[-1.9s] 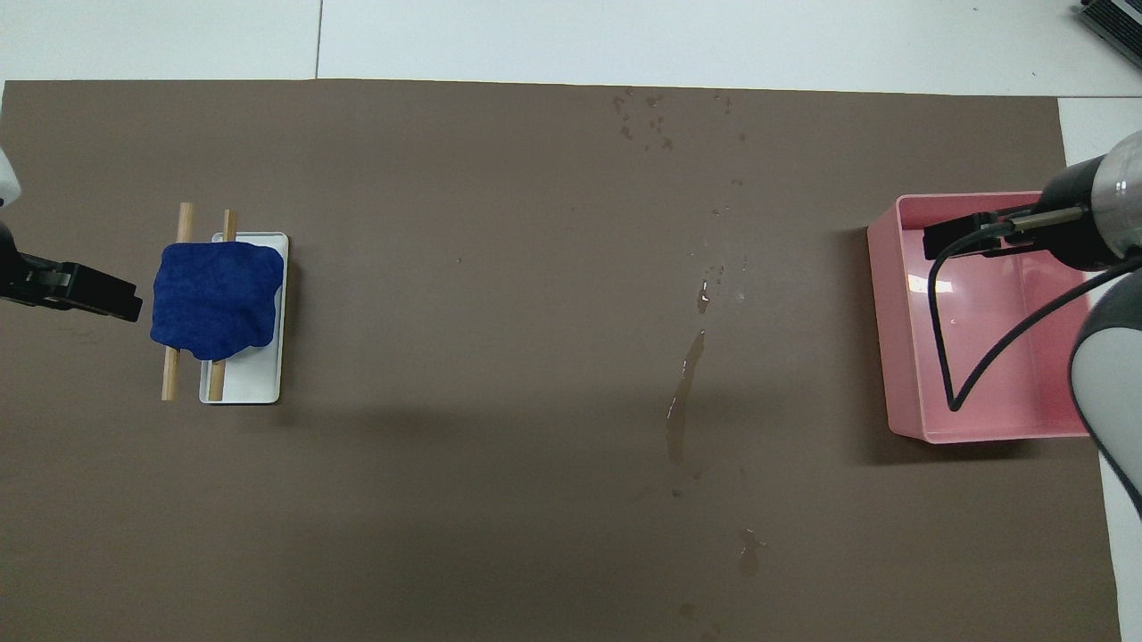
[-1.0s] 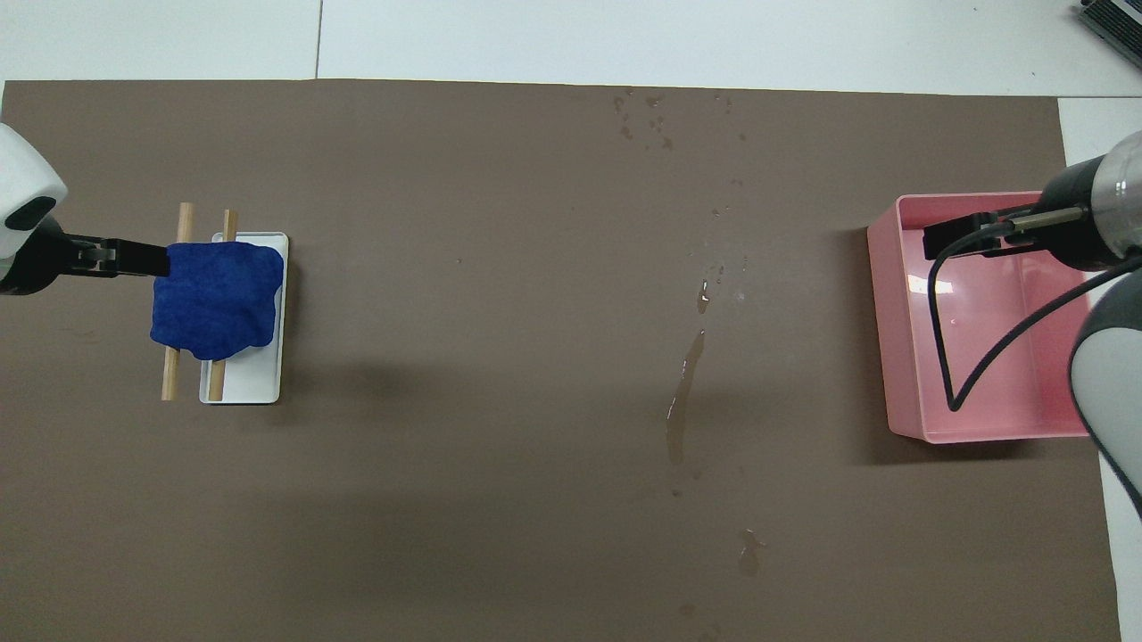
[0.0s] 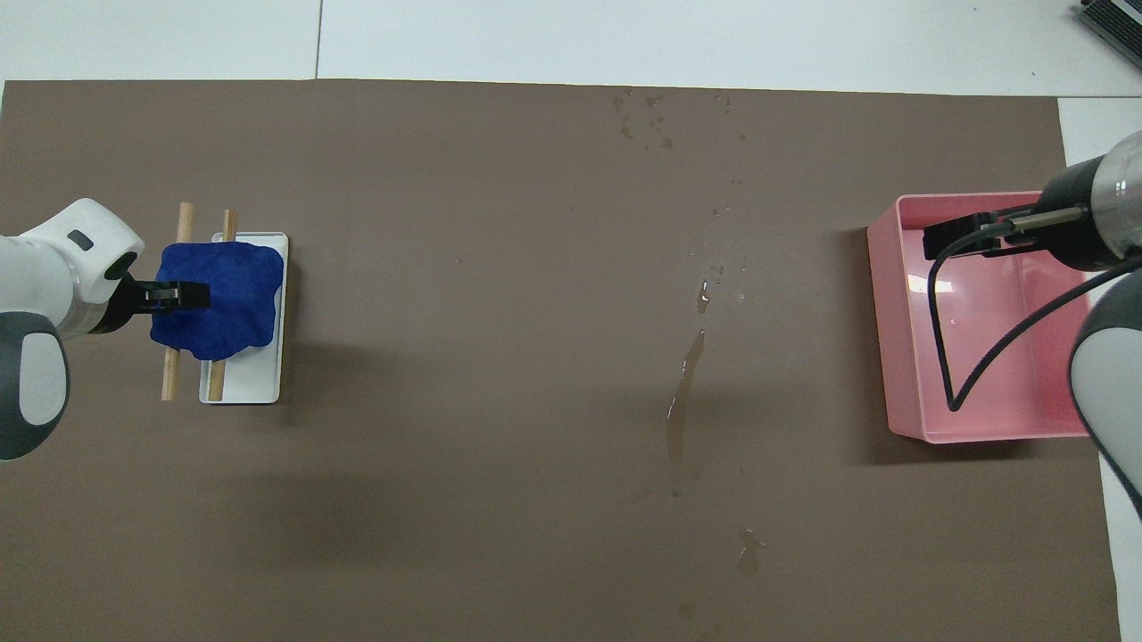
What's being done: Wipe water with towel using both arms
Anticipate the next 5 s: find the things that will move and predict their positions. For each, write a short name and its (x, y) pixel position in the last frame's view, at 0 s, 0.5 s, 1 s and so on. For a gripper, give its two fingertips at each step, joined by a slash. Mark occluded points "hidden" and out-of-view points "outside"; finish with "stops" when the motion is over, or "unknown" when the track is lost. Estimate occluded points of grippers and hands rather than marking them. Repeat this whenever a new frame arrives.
blue towel: (216, 298) (216, 297) (213, 295) (210, 284) (359, 298) (464, 304) (530, 312) (564, 325) (569, 320) stops
robot's left gripper: (196, 296)/(124, 301) (174, 295)/(155, 297) (164, 294)/(155, 294) (161, 277)/(152, 280) (323, 268)/(318, 277) (429, 278)/(428, 289) (492, 291)/(492, 302) (523, 310)/(523, 321) (536, 311)/(536, 322) (558, 324)/(557, 335) (559, 336)/(557, 347)
robot's right gripper: (1032, 236)/(933, 247) (1024, 243)/(926, 259) (986, 269)/(896, 296) (940, 275)/(857, 304) (836, 285)/(756, 327) (720, 310)/(649, 365) (628, 348)/(560, 405) (633, 315)/(571, 379) (626, 282)/(570, 347) (633, 273)/(578, 338) (634, 279)/(580, 344)

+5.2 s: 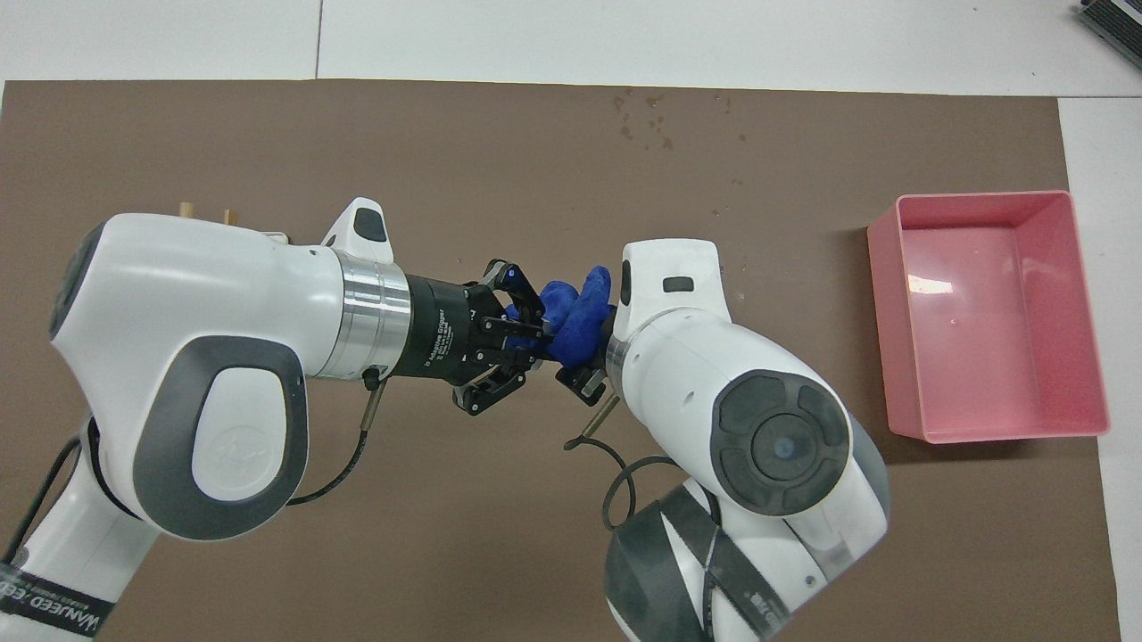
blue towel: (569, 319) (580, 335) (567, 346) (564, 345) (566, 333) (588, 339) (665, 336) (707, 358) (681, 338) (687, 318) (718, 276)
robot's left gripper: (562, 337)/(559, 347) (580, 350)/(576, 361) (582, 352)/(579, 363) (581, 350)/(577, 363) (582, 338)/(574, 364) (587, 330)/(569, 383) (518, 259)/(484, 345) (379, 199)/(342, 287) (209, 210)/(149, 280) (155, 262)/(65, 305) (0, 350)/outside
robot's right gripper: (639, 285)/(581, 346) (643, 286)/(601, 359) (630, 291)/(601, 369) (630, 295)/(598, 369) (613, 322)/(601, 344) (627, 331)/(620, 343) (698, 334)/(691, 347) (745, 359)/(738, 369) (711, 341)/(704, 350) (713, 308)/(707, 317) (754, 253)/(751, 263)

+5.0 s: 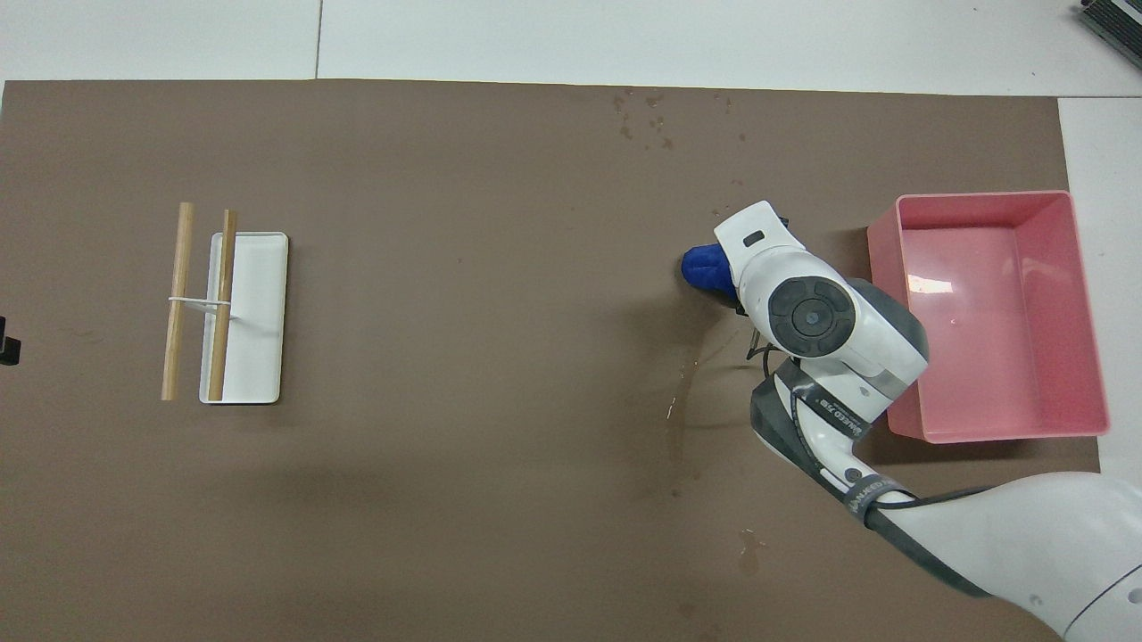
blue towel: (719, 275) (713, 277) (686, 300) (649, 339) (649, 340) (648, 341) (648, 343) (645, 351) (642, 357) (642, 357) (641, 378)
robot's left gripper: outside (1, 360)/outside (19, 363)/outside outside outside outside outside (5, 334)/outside stops
robot's right gripper: (755, 252)/(751, 262) (744, 274)/(737, 283) (707, 314)/(698, 321) (665, 362)/(654, 365) (663, 367)/(652, 370) (663, 367)/(652, 370) (664, 364)/(653, 367) (658, 378)/(647, 379) (658, 378)/(647, 379) (658, 378)/(647, 379) (657, 400)/(646, 401)

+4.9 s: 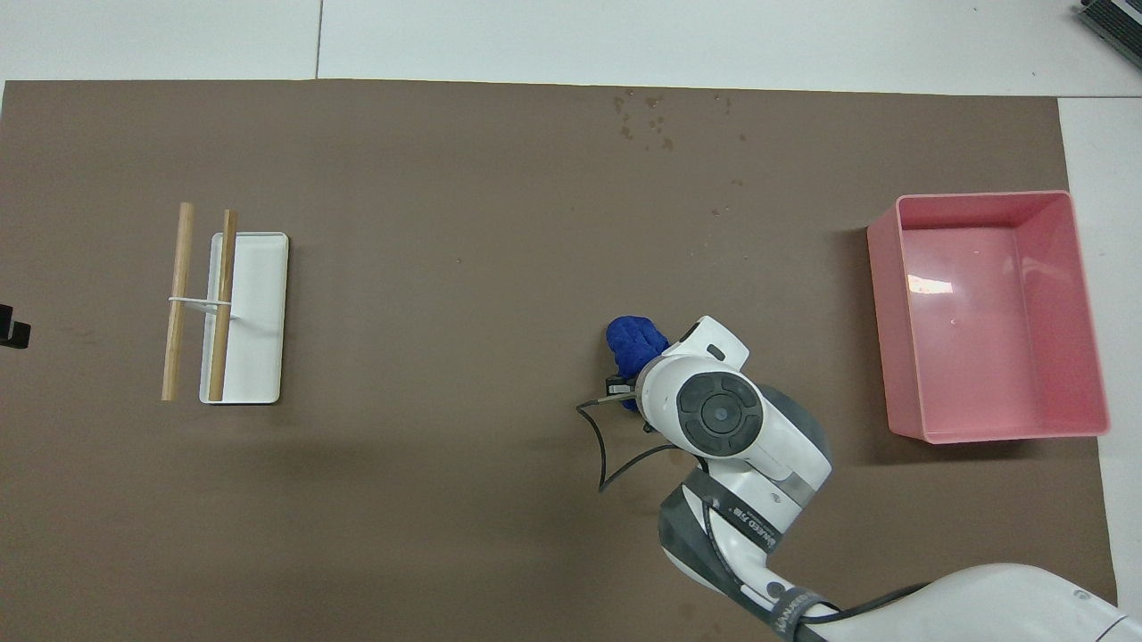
blue towel: (642, 357) (639, 440) (639, 440) (639, 441) (641, 444) (641, 444) (641, 444) (641, 444) (647, 433) (684, 402) (709, 376)
robot's right gripper: (654, 379)/(644, 380) (655, 458)/(644, 459) (655, 458)/(644, 459) (655, 458)/(644, 459) (657, 459)/(645, 459) (658, 459)/(646, 460) (658, 459)/(646, 460) (658, 459)/(646, 460) (669, 458)/(657, 459) (685, 445)/(673, 447) (735, 378)/(725, 381)

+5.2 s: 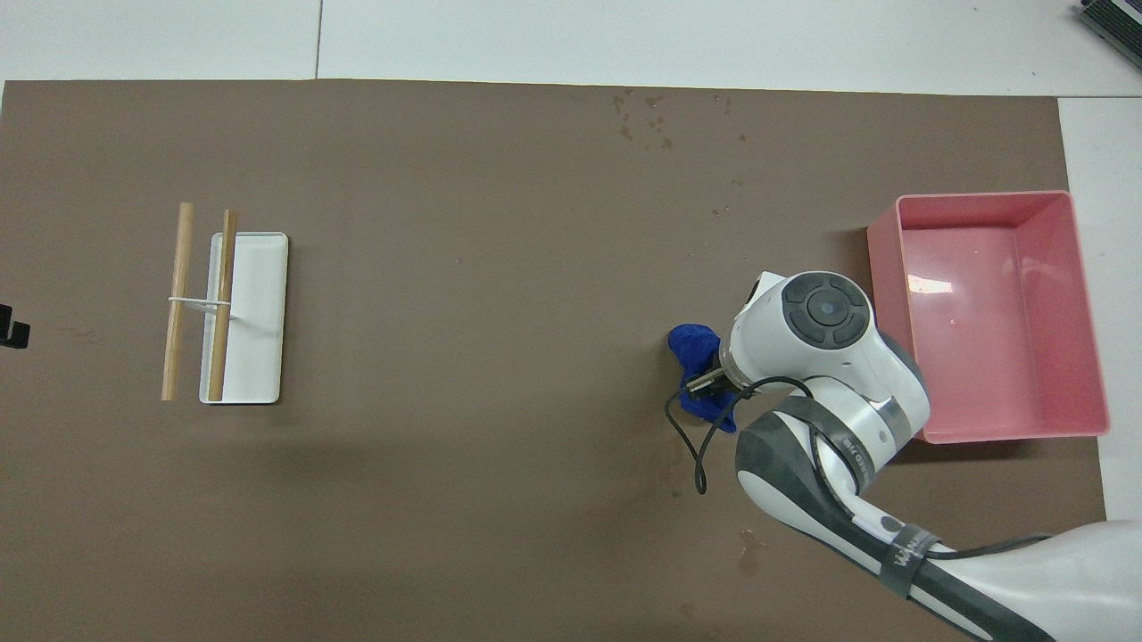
blue towel: (705, 373) (692, 375) (634, 406) (617, 416) (742, 332) (891, 275) (989, 269) (989, 283) (964, 302) (955, 309) (955, 309)
robot's right gripper: (723, 383)/(713, 386) (699, 394)/(688, 395) (638, 422)/(628, 420) (616, 440)/(605, 438) (750, 342)/(738, 345) (931, 288)/(919, 296) (1048, 274)/(1038, 284) (1020, 295)/(1012, 304) (1010, 294)/(990, 315) (1031, 262)/(983, 313) (975, 243)/(901, 289)

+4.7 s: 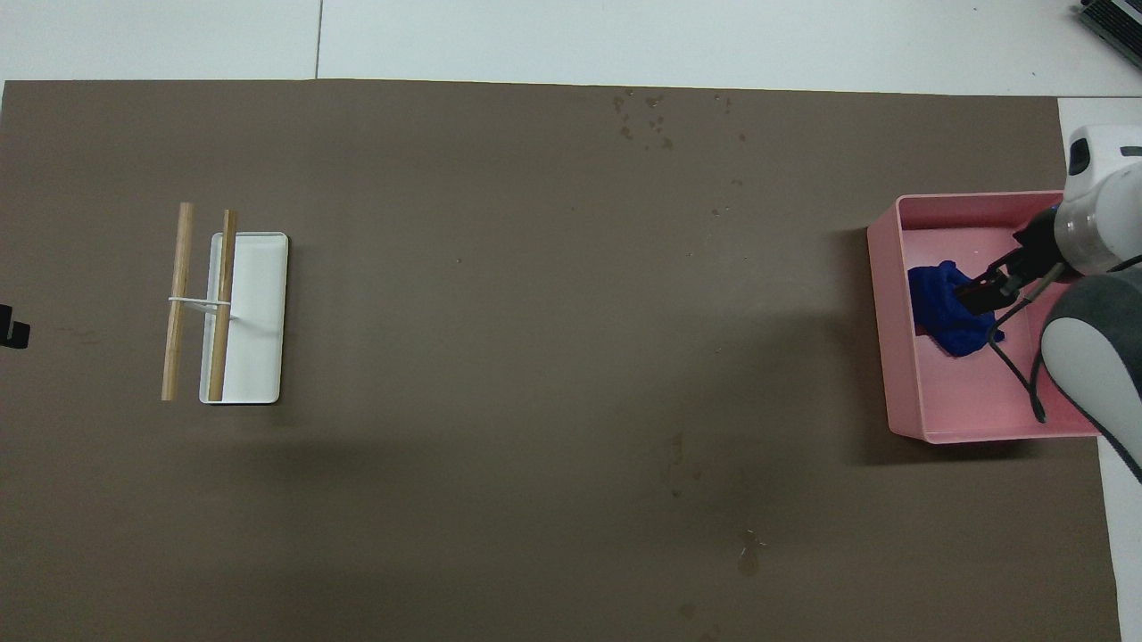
robot's right gripper: (1018, 241)/(959, 292) (964, 252)/(886, 296) (905, 269)/(825, 309) (915, 271)/(830, 307) (937, 268)/(852, 300) (936, 267)/(851, 300) (942, 266)/(856, 298) (951, 264)/(864, 295) (1025, 256)/(935, 280) stops

